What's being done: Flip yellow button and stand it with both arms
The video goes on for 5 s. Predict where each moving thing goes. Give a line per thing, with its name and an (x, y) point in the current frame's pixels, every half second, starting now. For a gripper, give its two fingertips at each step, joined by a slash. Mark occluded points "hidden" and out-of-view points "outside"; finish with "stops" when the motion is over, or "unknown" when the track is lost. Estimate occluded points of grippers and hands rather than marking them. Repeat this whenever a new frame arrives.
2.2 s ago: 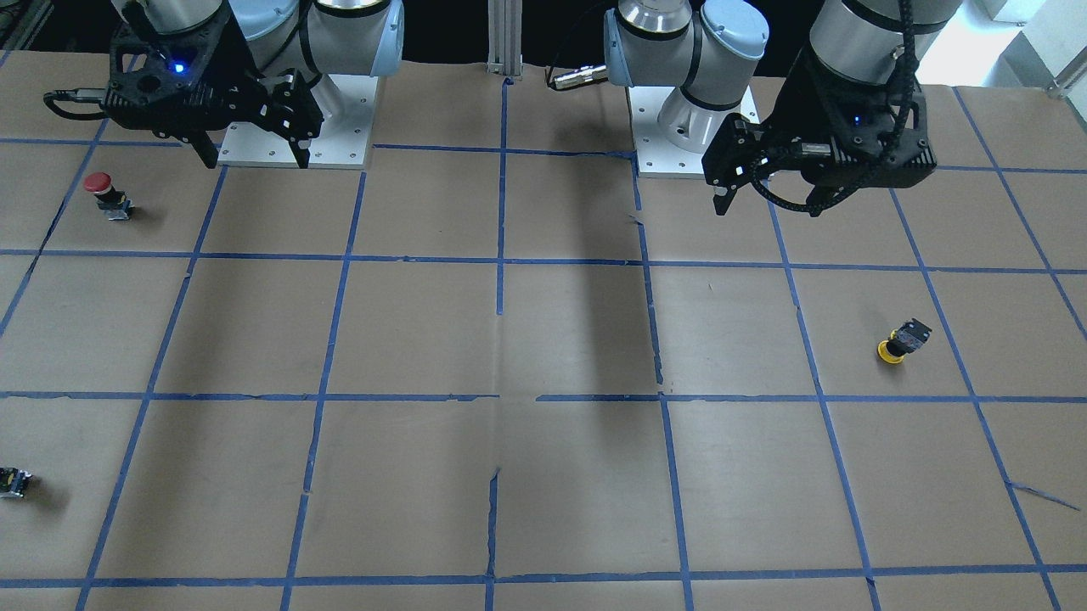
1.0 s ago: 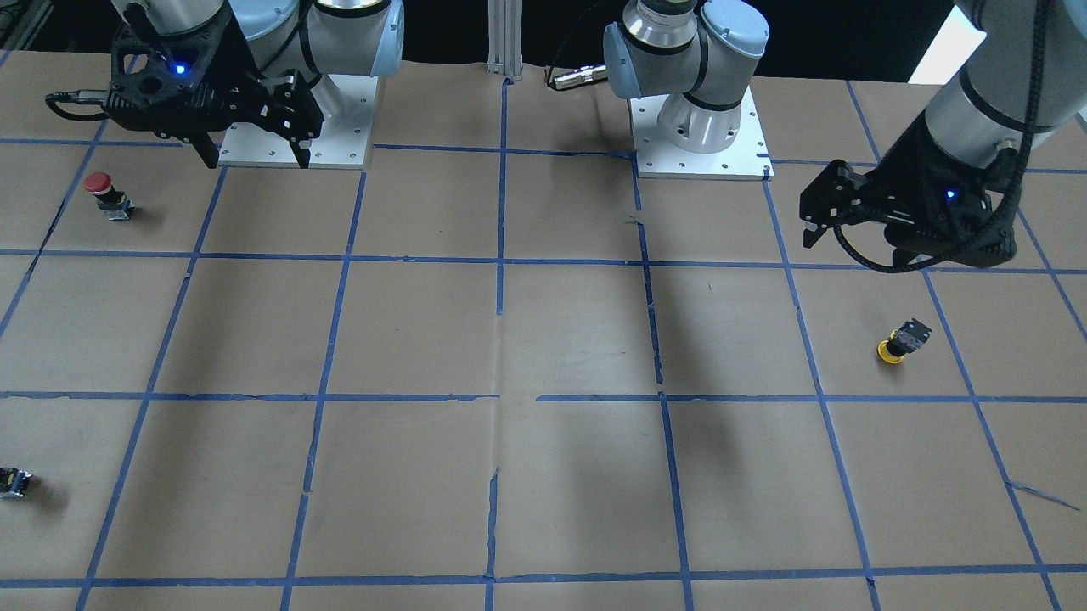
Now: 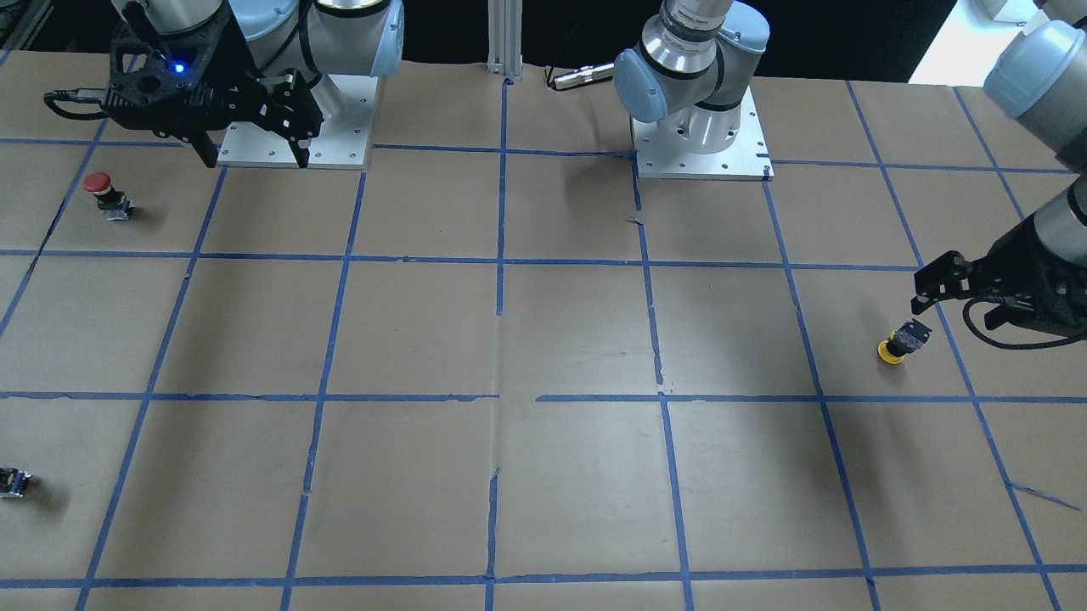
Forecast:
yellow push button: (904, 343) (904, 343) (904, 343) (904, 343) (904, 343) (904, 343) (904, 343) (904, 343) (892, 337) (847, 315) (802, 292)
robot's left gripper: (984, 323)/(916, 309) (971, 342)/(909, 321) (957, 349)/(901, 323) (950, 355)/(894, 327) (948, 354)/(895, 324) (940, 350)/(888, 318) (940, 349)/(889, 318) (930, 348)/(890, 324) (921, 344)/(898, 329) (911, 331)/(887, 315) (838, 297)/(817, 277)
robot's right gripper: (302, 163)/(218, 162) (302, 164)/(218, 163) (298, 165)/(213, 163) (292, 166)/(207, 163) (292, 166)/(207, 163) (285, 171)/(200, 167) (278, 177)/(191, 173) (277, 177)/(189, 173) (278, 176)/(191, 172) (277, 172)/(189, 168) (278, 162)/(192, 158)

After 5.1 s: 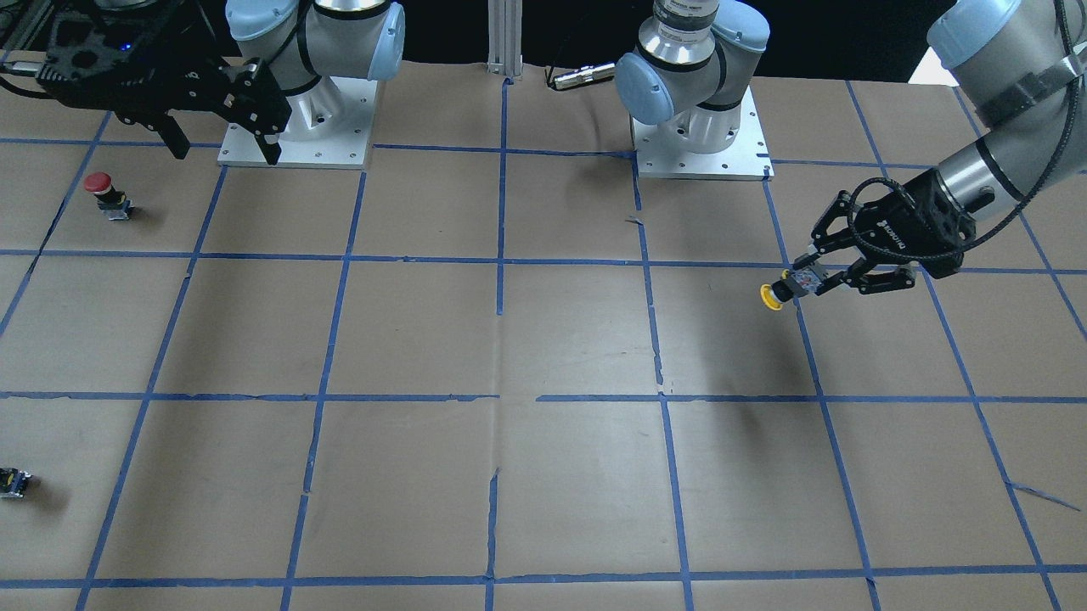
yellow push button: (791, 287) (637, 235) (515, 153) (459, 101) (446, 96) stops
robot's left gripper: (813, 290)/(794, 269) (664, 260)/(647, 234) (526, 149)/(514, 114) (472, 112)/(464, 73) stops
robot's right gripper: (272, 160)/(190, 154) (268, 170)/(223, 147) (309, 201)/(297, 159) (306, 195)/(320, 139) (336, 156)/(348, 95) (354, 130)/(365, 69) (382, 130)/(393, 68) (387, 133)/(400, 69) (392, 133)/(406, 67) (409, 129)/(419, 65) (417, 118)/(423, 81)

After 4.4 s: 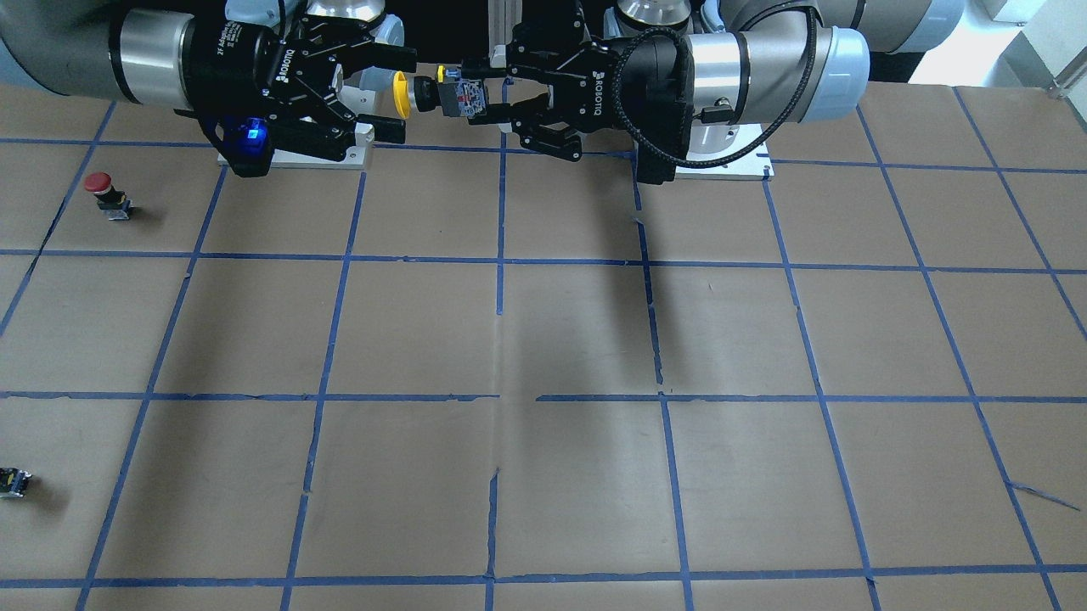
yellow push button: (440, 93) (439, 93) (439, 92) (438, 92) (368, 120) (294, 150) (200, 181) (106, 211) (55, 245) (43, 282) (33, 318)
robot's left gripper: (464, 113)/(458, 73) (464, 112)/(458, 72) (464, 112)/(458, 73) (471, 126)/(462, 60) (494, 145)/(480, 61) (565, 227)/(533, 174) (680, 286)/(621, 268) (777, 230)/(699, 226) (792, 217)/(708, 209) (811, 230)/(726, 223) (802, 234)/(719, 228)
robot's right gripper: (408, 129)/(418, 65) (415, 122)/(422, 76) (418, 114)/(423, 85) (416, 113)/(421, 83) (372, 127)/(376, 99) (279, 160)/(274, 143) (184, 178)/(164, 173) (102, 196)/(70, 205) (21, 241)/outside outside (38, 299)/(16, 323)

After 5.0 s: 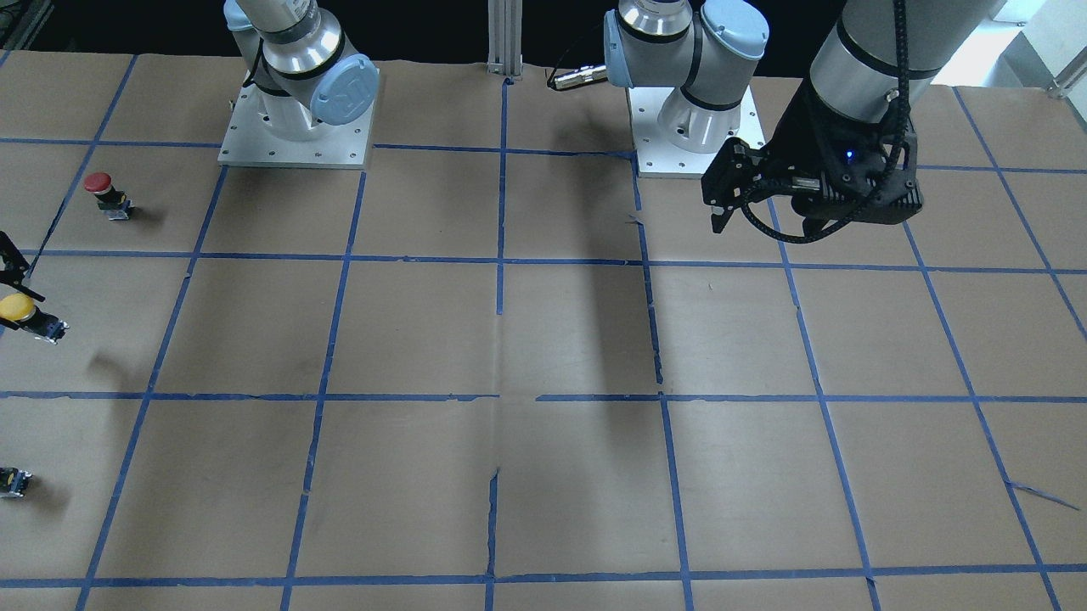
yellow push button: (32, 317) (43, 333) (47, 337) (49, 339) stops
robot's right gripper: (36, 299)/(14, 323) (50, 315)/(29, 339) (52, 321)/(33, 346) (53, 321)/(34, 346) (57, 315)/(29, 351) (46, 299)/outside (16, 266)/outside (58, 237)/outside (164, 211)/(88, 194) (260, 173)/(185, 148) (293, 170)/(218, 148)

